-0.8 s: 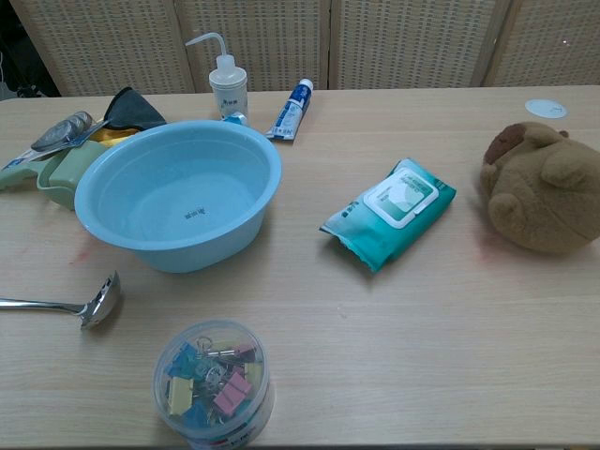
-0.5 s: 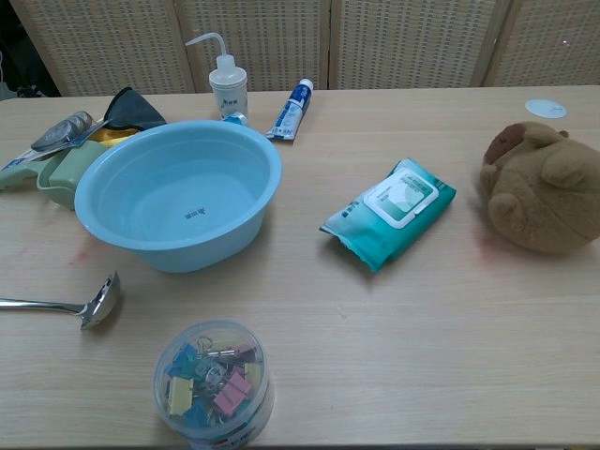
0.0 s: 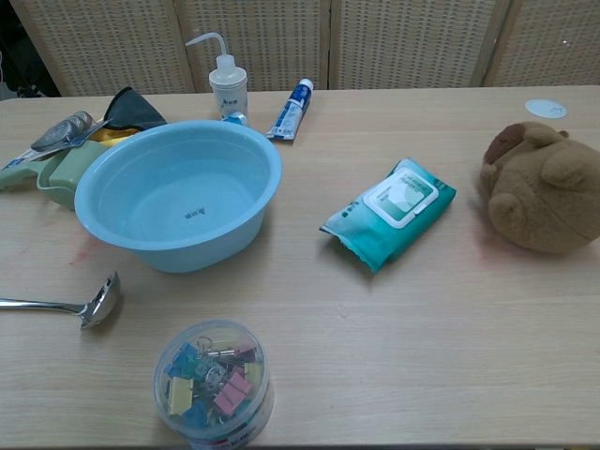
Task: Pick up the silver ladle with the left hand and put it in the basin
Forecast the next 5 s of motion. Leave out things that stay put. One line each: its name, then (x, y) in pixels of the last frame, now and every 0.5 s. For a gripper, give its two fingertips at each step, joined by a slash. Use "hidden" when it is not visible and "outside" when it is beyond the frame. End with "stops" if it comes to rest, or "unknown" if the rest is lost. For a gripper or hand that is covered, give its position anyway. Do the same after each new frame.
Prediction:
silver ladle: (62, 305) (62, 305) (62, 305) (62, 305) (62, 305) (62, 305) (62, 304) (63, 300) (54, 287) (38, 256) (50, 172)

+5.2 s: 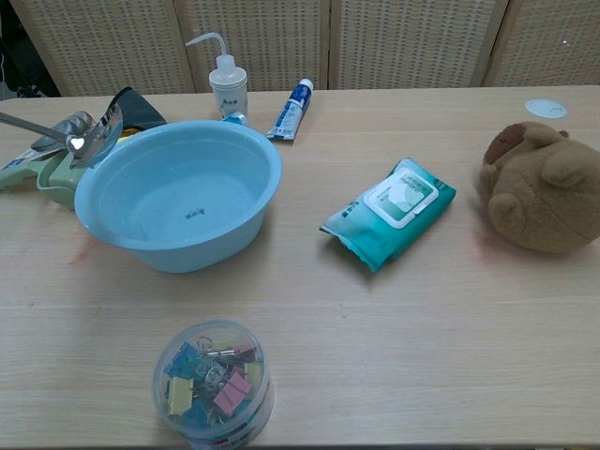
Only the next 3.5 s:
silver ladle: (60, 137) (109, 134) (150, 154) (174, 162) (185, 164) (190, 165) (198, 171) (188, 170)
left gripper: outside (13, 107)/(25, 97) (63, 119)/(77, 108) (94, 123)/(108, 112) (109, 119)/(124, 108) (123, 115)/(137, 104) (129, 121)/(144, 110) (110, 120)/(125, 107)

